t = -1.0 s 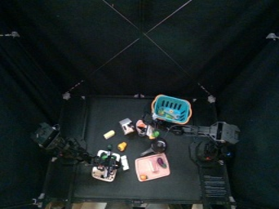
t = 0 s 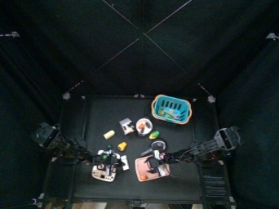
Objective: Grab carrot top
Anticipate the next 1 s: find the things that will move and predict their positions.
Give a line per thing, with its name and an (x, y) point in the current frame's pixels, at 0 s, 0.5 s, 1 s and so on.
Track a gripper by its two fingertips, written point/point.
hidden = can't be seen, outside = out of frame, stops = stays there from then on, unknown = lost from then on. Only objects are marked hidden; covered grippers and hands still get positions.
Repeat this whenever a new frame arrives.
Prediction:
right gripper: (144, 162)/(146, 171) (142, 170)/(145, 179) (140, 173)/(144, 181)

